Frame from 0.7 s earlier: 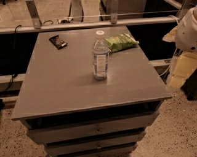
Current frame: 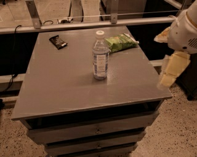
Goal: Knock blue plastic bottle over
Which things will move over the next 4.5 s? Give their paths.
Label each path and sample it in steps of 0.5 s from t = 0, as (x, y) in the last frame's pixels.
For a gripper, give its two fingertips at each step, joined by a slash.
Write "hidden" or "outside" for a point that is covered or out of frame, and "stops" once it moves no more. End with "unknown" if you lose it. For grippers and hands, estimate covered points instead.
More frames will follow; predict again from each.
clear plastic bottle with blue label: (100, 57) (100, 57) (100, 57) (100, 57) (97, 55) (89, 52) (79, 51) (81, 55) (91, 52) (95, 51)
robot gripper with yellow fingers: (161, 87)/(155, 40) (132, 85)/(132, 44) (111, 79)/(118, 44) (100, 75)/(109, 44) (88, 69)/(100, 41) (78, 64)/(92, 37) (71, 63)/(87, 37) (76, 64)/(90, 39) (89, 63)/(100, 37) (108, 60)/(116, 33)

